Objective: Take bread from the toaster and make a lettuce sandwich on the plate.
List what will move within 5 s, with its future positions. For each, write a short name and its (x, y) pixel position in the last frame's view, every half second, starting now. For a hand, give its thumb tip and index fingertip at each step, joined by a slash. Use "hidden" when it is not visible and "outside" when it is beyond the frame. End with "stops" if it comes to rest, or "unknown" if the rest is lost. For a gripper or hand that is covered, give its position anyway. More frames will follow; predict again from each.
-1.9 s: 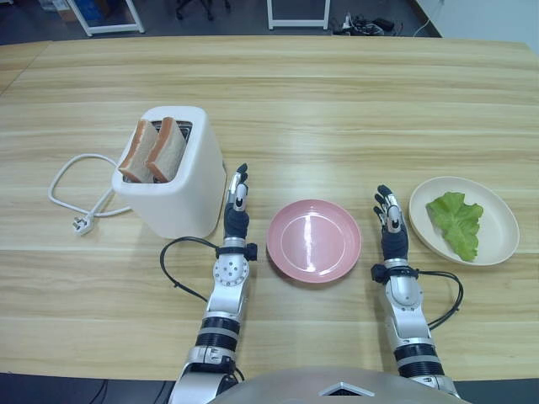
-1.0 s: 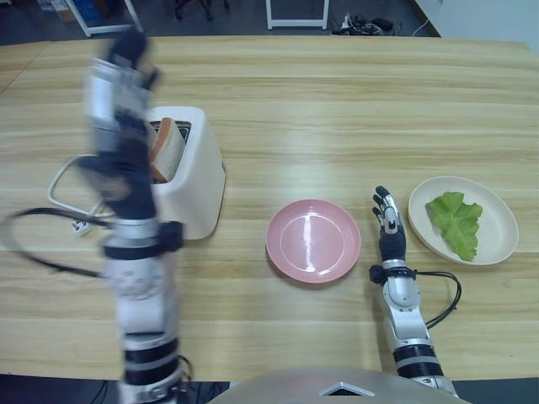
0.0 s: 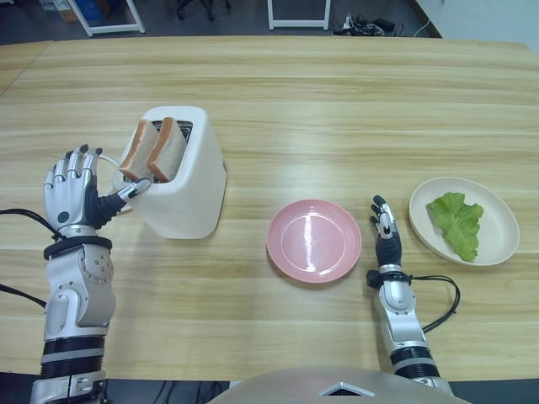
bread slice: (141, 155) (141, 154) (128, 118) (116, 81) (320, 203) (325, 247) stops
green lettuce leaf: (456, 223) (456, 223) (456, 223) (456, 223) (456, 223) (456, 223) (456, 223) (456, 223) (461, 211) (457, 196) (429, 198)
cream plate: (464, 221) (464, 221) (464, 221) (464, 221) (464, 221) (464, 221) (464, 221) (464, 221) (473, 212) (479, 212) (482, 212)
left robot hand: (149, 181)/(100, 151) (141, 169)/(104, 148) (89, 114)/(60, 116) (37, 59)/(16, 84) (292, 175)/(284, 169) (305, 230)/(297, 217) (316, 211)/(283, 133) (251, 200)/(253, 174) (254, 205)/(255, 179) (257, 209)/(256, 185) (260, 211)/(258, 188)
right robot hand: (384, 215)/(377, 196) (386, 215)/(379, 197) (387, 215)/(380, 197) (388, 214)/(381, 197) (387, 212)/(380, 195) (387, 212)/(380, 195) (383, 214)/(377, 194) (453, 202)/(497, 152) (441, 227)/(468, 190) (456, 204)/(468, 184) (435, 208)/(439, 187)

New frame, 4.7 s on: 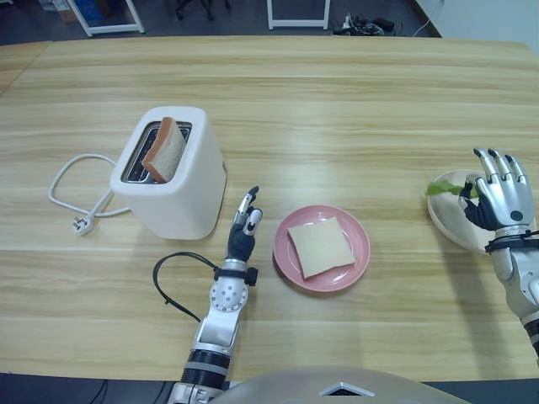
bread slice: (322, 247) (321, 245) (321, 244) (320, 242) (320, 242) (320, 242) (320, 242) (320, 242) (320, 242) (319, 240) (316, 235)
bread slice: (166, 153) (166, 153) (166, 153) (166, 153) (166, 153) (166, 153) (152, 125) (218, 144) (325, 210) (324, 230) (320, 225)
green lettuce leaf: (456, 189) (410, 205) (365, 220) (320, 235) (322, 235) (322, 235) (322, 235) (322, 235) (322, 235) (321, 234) (316, 230)
pink plate: (322, 248) (321, 246) (320, 244) (319, 242) (319, 242) (319, 242) (319, 242) (319, 242) (319, 242) (318, 240) (312, 235)
left robot hand: (259, 210)/(257, 187) (261, 212)/(259, 189) (264, 214)/(262, 192) (267, 215)/(264, 194) (221, 188)/(194, 153) (160, 157)/(115, 128) (148, 139)/(120, 122) (203, 148)/(182, 132) (305, 201)/(294, 186) (307, 219)/(299, 205) (298, 216)/(288, 198)
right robot hand: (461, 195)/(468, 181) (417, 216)/(419, 191) (373, 237)/(370, 202) (329, 258)/(321, 212) (360, 229)/(349, 181) (412, 183)/(393, 143) (408, 185)/(391, 148) (416, 182)/(402, 150) (424, 180)/(413, 154) (388, 208)/(379, 177) (304, 296)/(300, 243)

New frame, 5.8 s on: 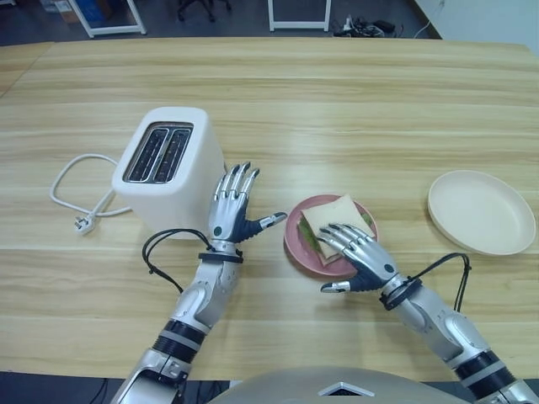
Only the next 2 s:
bread slice: (334, 234) (334, 234) (330, 225) (326, 188) (327, 178)
bread slice: (337, 226) (337, 226) (333, 220) (330, 183) (330, 173)
green lettuce leaf: (331, 229) (331, 229) (327, 220) (325, 183) (325, 173)
pink plate: (331, 235) (331, 235) (327, 225) (324, 189) (325, 178)
left robot hand: (286, 215)/(257, 170) (264, 257)/(257, 237) (276, 259)/(277, 248) (296, 226)/(291, 215) (242, 169)/(250, 147)
right robot hand: (322, 289)/(318, 238) (391, 298)/(388, 277) (373, 279)/(372, 268) (348, 235)/(349, 224) (424, 190)/(402, 163)

